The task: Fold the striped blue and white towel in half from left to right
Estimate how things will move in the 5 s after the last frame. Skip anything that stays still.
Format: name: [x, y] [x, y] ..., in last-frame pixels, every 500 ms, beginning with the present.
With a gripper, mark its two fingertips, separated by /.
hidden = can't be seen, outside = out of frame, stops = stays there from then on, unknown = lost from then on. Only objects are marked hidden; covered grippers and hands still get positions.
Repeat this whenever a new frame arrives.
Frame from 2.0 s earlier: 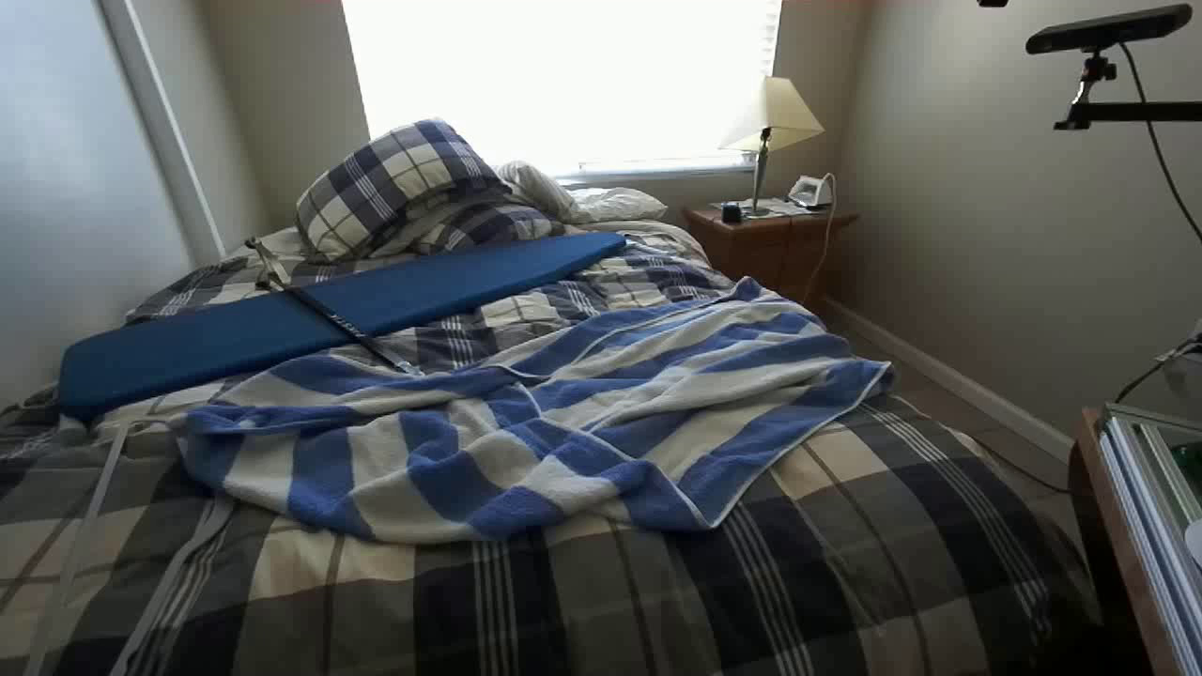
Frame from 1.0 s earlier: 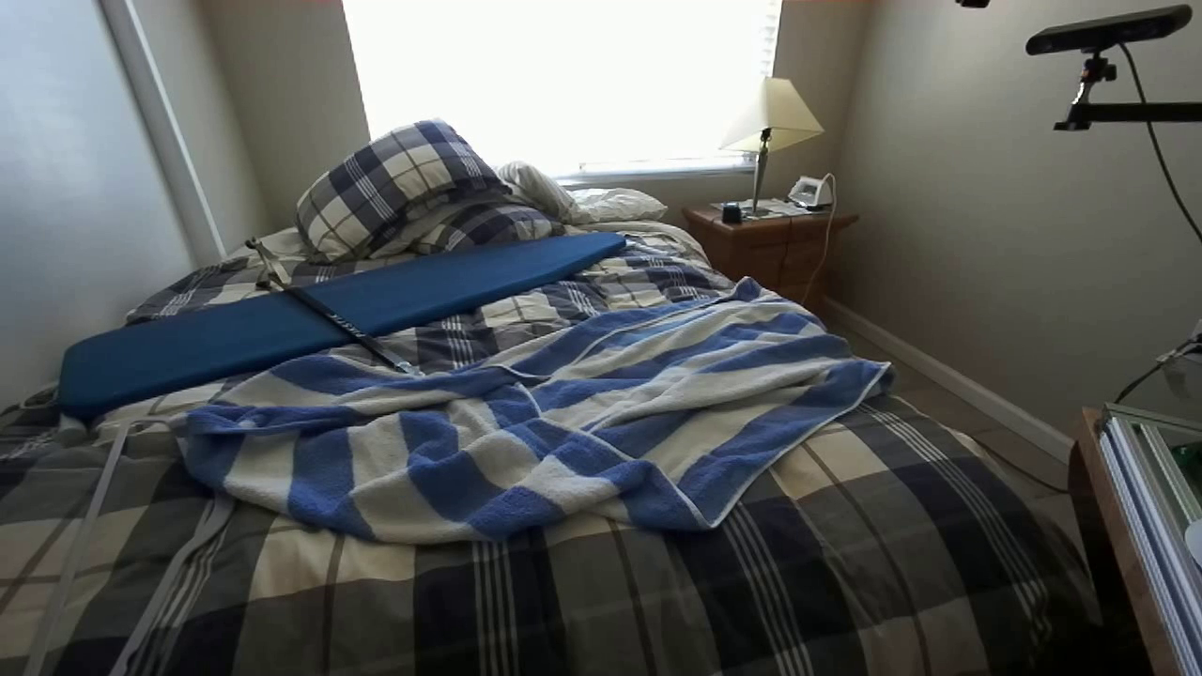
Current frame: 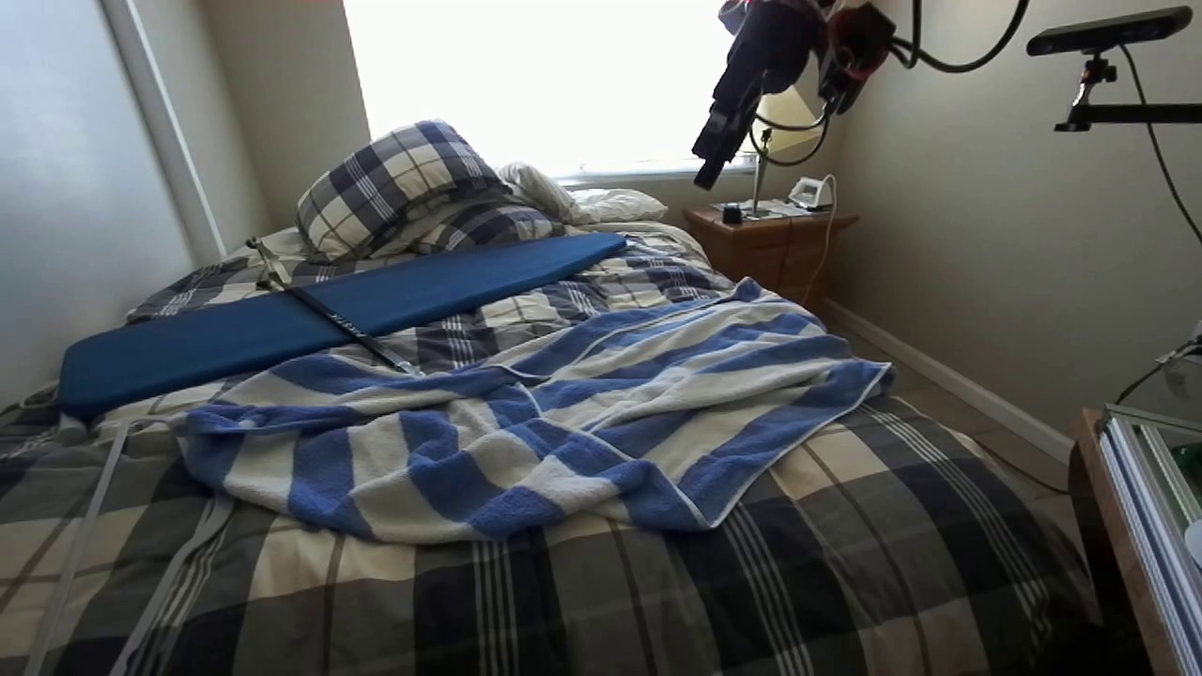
gripper: [701, 190]/[698, 162] [675, 262]/[668, 227] [669, 258]/[663, 223] [647, 276]/[617, 238] [611, 324]/[564, 301] [574, 363]/[528, 343] [551, 389]/[505, 376] [533, 401]/[486, 390] [506, 411]/[480, 404] [507, 395]/[504, 394] [521, 332]/[519, 331]

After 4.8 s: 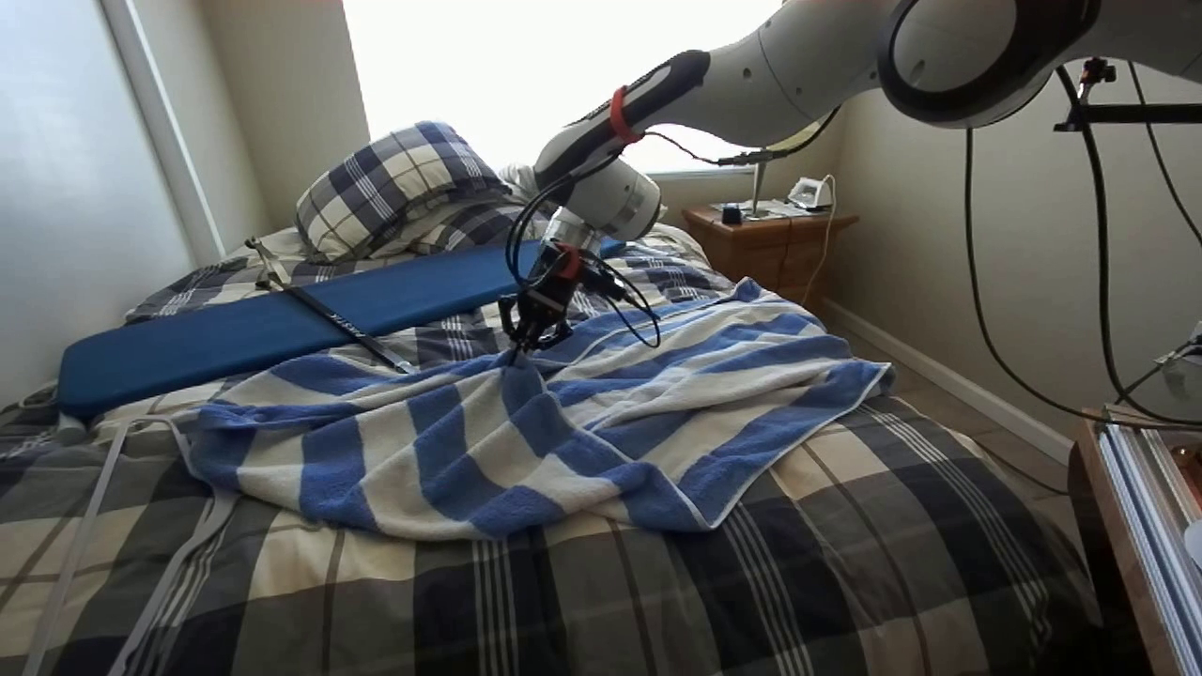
blue and white striped towel: [562, 415] [569, 399] [583, 388] [606, 383] [638, 387] [649, 389] [662, 388] [707, 379] [742, 371] [728, 377] [726, 377]
gripper: [515, 369]/[512, 368] [527, 287]/[524, 286] [550, 244]/[548, 242] [621, 244]/[619, 242] [726, 272]/[724, 270] [741, 271]/[739, 269] [768, 274]/[766, 272] [884, 276]/[882, 274] [948, 251]/[946, 249] [868, 297]/[847, 281] [795, 284]/[752, 256]

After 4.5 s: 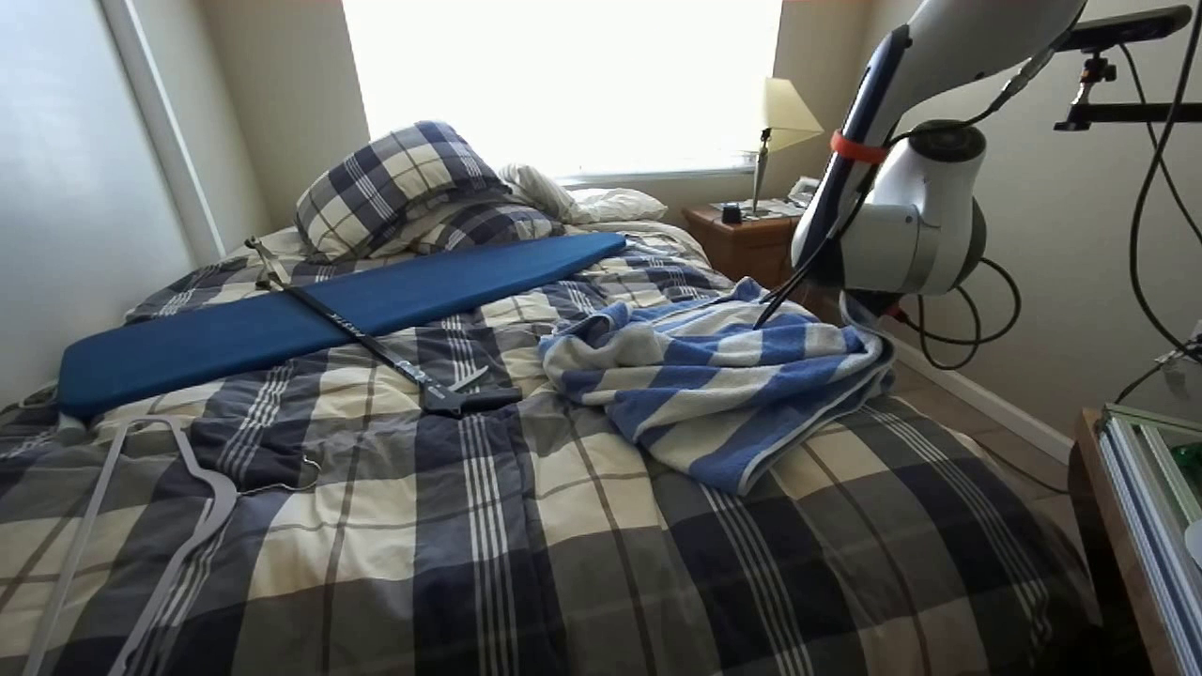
gripper: [861, 298]/[839, 280] [791, 284]/[748, 255] [747, 273]/[702, 250] [747, 281]/[704, 263] [743, 278]/[701, 259] [736, 279]/[695, 263] [703, 285]/[671, 276] [659, 312]/[638, 312] [656, 318]/[638, 317] [671, 320]/[659, 314] [656, 337]/[649, 334]

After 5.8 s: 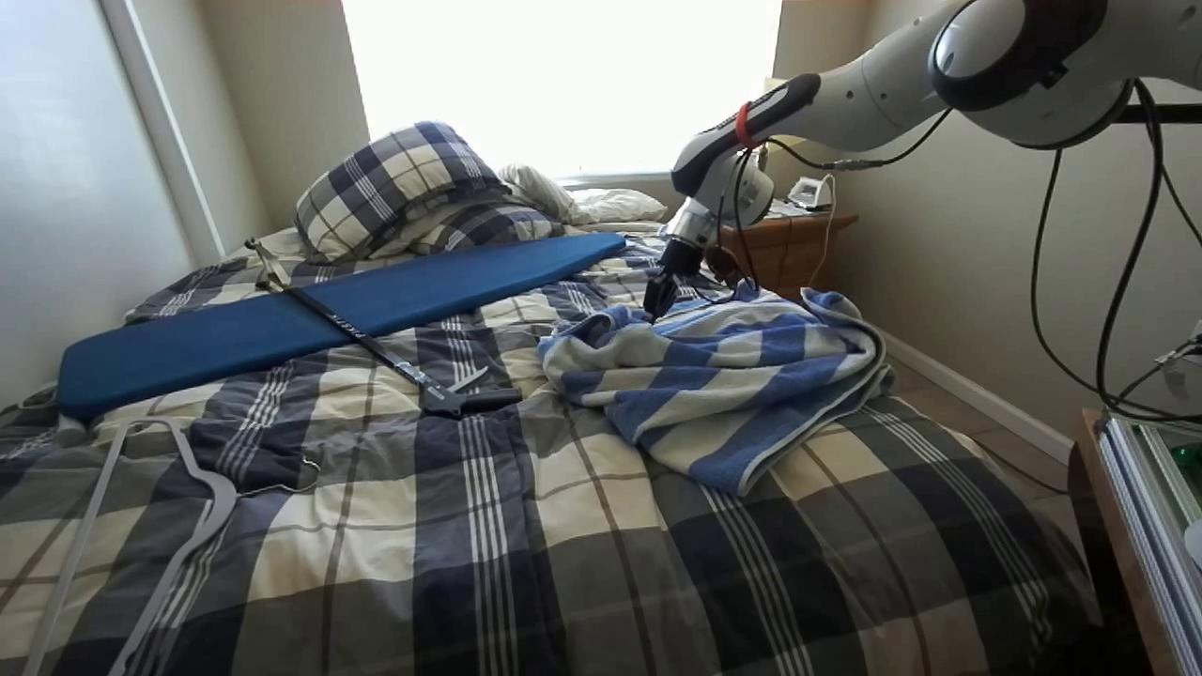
blue and white striped towel: [725, 377] [725, 377] [724, 376] [723, 374] [722, 371] [723, 371] [725, 371] [731, 368] [749, 361] stops
gripper: [645, 335]/[644, 335] [649, 339]/[647, 337] [650, 344]/[647, 343] [647, 333]/[647, 332] [682, 266]/[681, 265] [733, 265]/[732, 264] [757, 273]/[756, 273] [776, 260]/[775, 260] [818, 252]/[817, 252] [805, 255]/[791, 249] [779, 258]/[747, 251]

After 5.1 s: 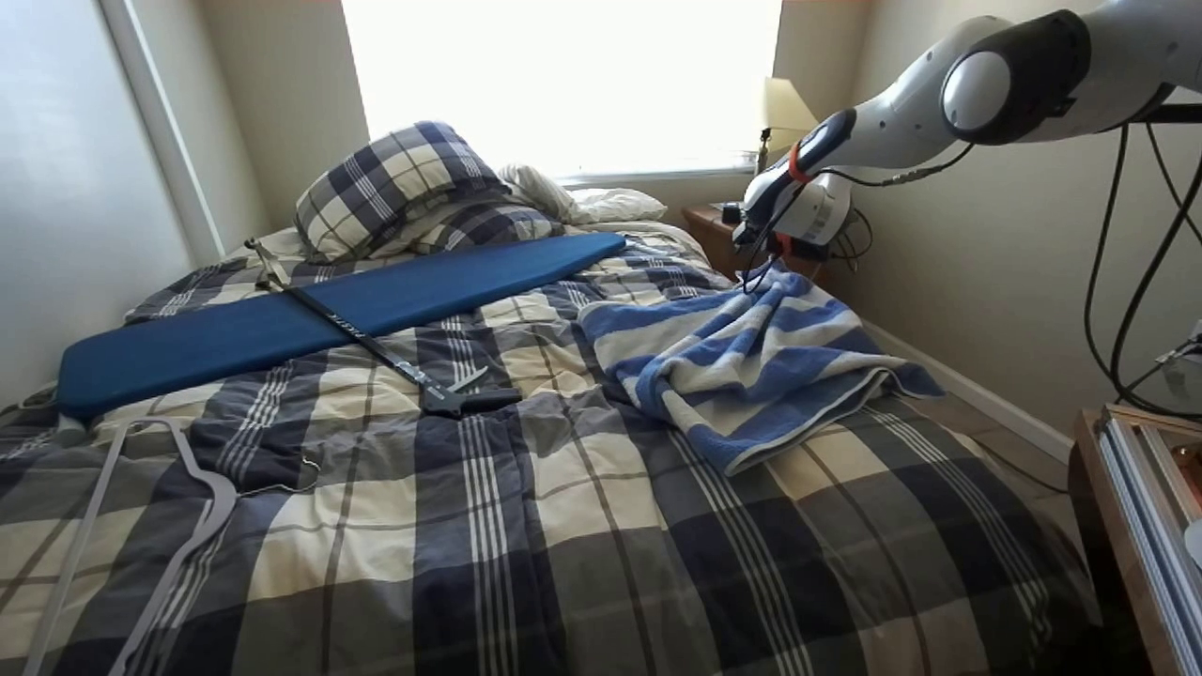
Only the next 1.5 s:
gripper: [772, 258]/[738, 252] [760, 262]/[727, 263] [783, 258]/[754, 269] [759, 264]/[737, 282]

